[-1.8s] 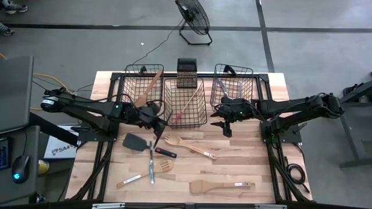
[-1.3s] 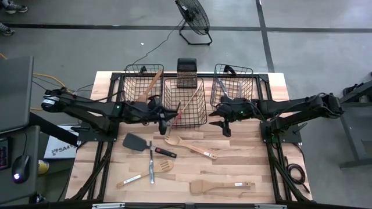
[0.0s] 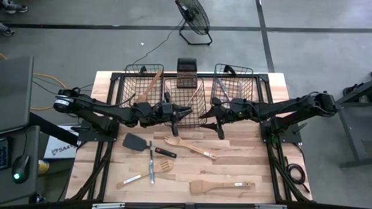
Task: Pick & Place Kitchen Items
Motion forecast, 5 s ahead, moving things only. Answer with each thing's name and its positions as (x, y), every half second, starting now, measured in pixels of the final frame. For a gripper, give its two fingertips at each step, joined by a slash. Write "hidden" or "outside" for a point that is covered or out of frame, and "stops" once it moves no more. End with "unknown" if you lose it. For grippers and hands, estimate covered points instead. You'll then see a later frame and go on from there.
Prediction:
metal fork: (191, 111) (192, 113) (193, 113) (194, 114) (194, 114) (194, 114) (193, 114) (193, 113) (196, 108) (209, 93) (219, 80)
robot's right gripper: (200, 125)/(199, 119) (202, 126)/(200, 119) (201, 124)/(200, 117) (201, 121)/(200, 113) (197, 115)/(196, 107) (192, 117)/(191, 110) (191, 113)/(191, 112) (191, 114)/(191, 113) (195, 108)/(195, 107) (209, 89)/(210, 88) (218, 75)/(218, 74)

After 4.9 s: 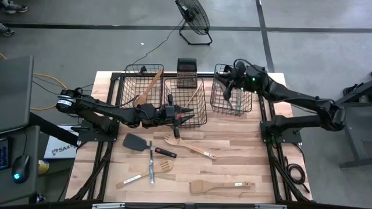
metal fork: (217, 79) (225, 82) (228, 93) (229, 94) (226, 95) stops
robot's left gripper: (194, 110)/(194, 115) (193, 109)/(194, 114) (193, 109)/(194, 114) (193, 108)/(194, 112) (192, 108)/(194, 113) (180, 109)/(181, 113) (164, 131)/(165, 135) (158, 138)/(157, 141) (155, 144)/(157, 147) (153, 153)/(156, 154) (152, 154)/(158, 154)
robot's right gripper: (216, 77)/(217, 76) (220, 75)/(221, 74) (221, 81)/(222, 81) (224, 82)/(225, 82) (223, 81)/(225, 80) (224, 75)/(225, 74) (226, 82)/(226, 81) (223, 92)/(223, 90) (226, 93)/(226, 91) (228, 93)/(228, 91) (227, 96)/(227, 95)

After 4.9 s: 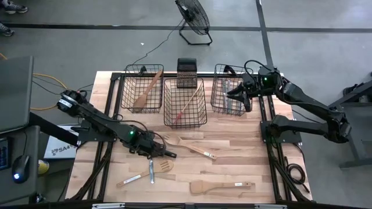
robot's left gripper: (152, 154)/(158, 155) (149, 156)/(156, 156) (148, 156)/(155, 156) (147, 157)/(153, 158) (148, 158)/(152, 159) (147, 159)/(151, 159) (147, 159)/(151, 159) (148, 159)/(150, 159) (149, 160)/(150, 160) (150, 162)/(151, 162) (150, 164)/(151, 164)

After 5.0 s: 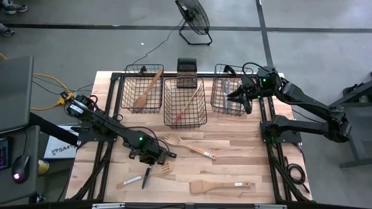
metal table knife: (149, 167) (150, 169) (153, 170) (158, 172) (163, 175) (175, 170) (192, 152) (207, 117) (210, 106) stops
robot's left gripper: (150, 164)/(151, 164) (151, 166)/(152, 166) (155, 168)/(156, 169) (157, 171)/(158, 171) (167, 173)/(168, 173) (173, 174)/(174, 175) (193, 153)/(193, 154) (208, 116)/(208, 118) (208, 107)/(208, 108) stops
robot's right gripper: (227, 98)/(227, 97) (227, 98)/(227, 97) (227, 98)/(227, 97) (227, 98)/(227, 96) (227, 98)/(227, 96) (227, 98)/(227, 96) (227, 101)/(226, 99) (223, 109)/(222, 107) (215, 108)/(213, 98) (208, 109)/(205, 100) (207, 104)/(206, 103)

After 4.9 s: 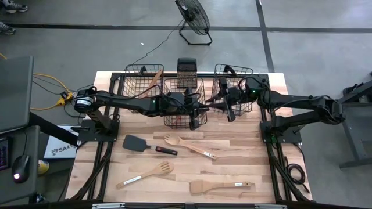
metal table knife: (209, 105) (209, 104) (210, 103) (209, 102) (212, 93) (221, 79) (225, 72) (226, 77) (226, 83) (226, 89) (227, 92)
robot's left gripper: (208, 108)/(209, 109) (208, 107)/(209, 109) (209, 105)/(210, 108) (209, 103)/(210, 111) (203, 101)/(205, 110) (195, 99)/(197, 107) stops
robot's right gripper: (207, 105)/(206, 102) (207, 105)/(206, 104) (208, 101)/(208, 101) (209, 101)/(208, 100) (209, 95)/(209, 94) (220, 77)/(220, 77) (231, 66)/(231, 66) (226, 73)/(226, 72) (224, 76)/(224, 76) (223, 78)/(224, 78) (223, 80)/(224, 80)

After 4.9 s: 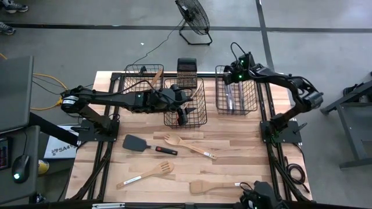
robot's left gripper: (193, 100)/(195, 108) (193, 100)/(195, 108) (193, 100)/(195, 108) (192, 100)/(195, 108) (187, 101)/(190, 109) (179, 103)/(181, 111) (169, 106)/(172, 114) (162, 116)/(164, 124) (154, 130)/(155, 138) (153, 140)/(152, 148) (154, 142)/(152, 152)
robot's right gripper: (223, 79)/(224, 79) (224, 81)/(224, 81) (223, 81)/(224, 81) (222, 78)/(225, 77) (224, 74)/(226, 72) (228, 76)/(230, 74) (229, 82)/(230, 78) (229, 86)/(230, 82) (227, 90)/(228, 86) (226, 95)/(226, 90) (225, 96)/(225, 91)

